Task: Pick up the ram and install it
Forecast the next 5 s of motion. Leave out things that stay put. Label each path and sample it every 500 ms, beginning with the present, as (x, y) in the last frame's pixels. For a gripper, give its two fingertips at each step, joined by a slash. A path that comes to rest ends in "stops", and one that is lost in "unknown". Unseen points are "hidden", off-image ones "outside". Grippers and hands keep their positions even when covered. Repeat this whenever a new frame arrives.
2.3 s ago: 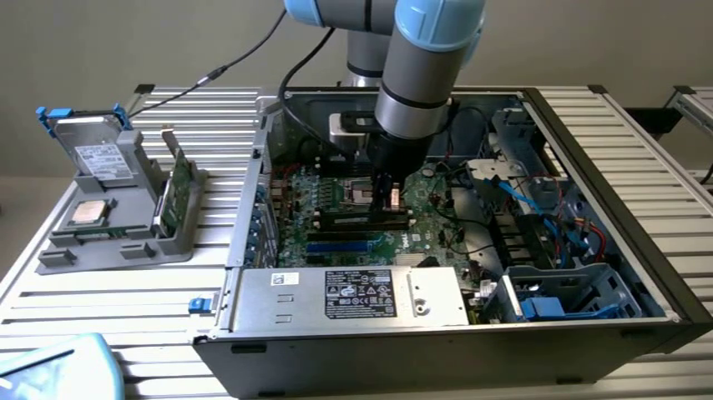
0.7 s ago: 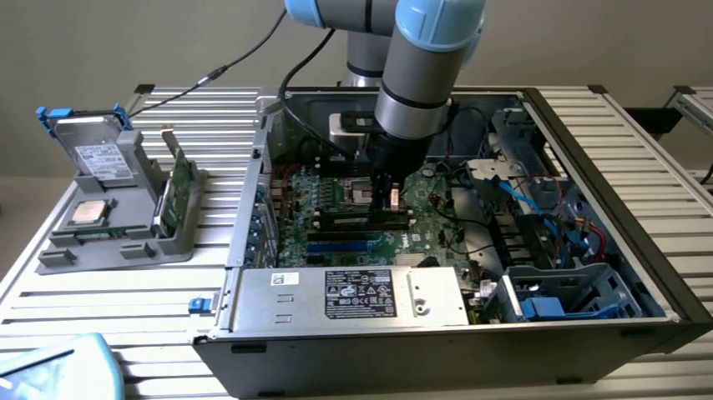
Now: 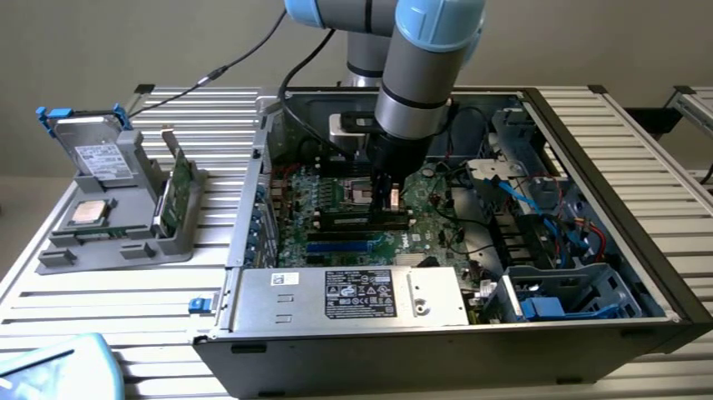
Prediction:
gripper: (375, 216)/(375, 219) (375, 216)/(375, 219) (374, 210)/(376, 224) (373, 204)/(376, 223) (370, 198)/(373, 217) (369, 195)/(372, 213) (370, 200)/(371, 208) (372, 202)/(372, 203) stops

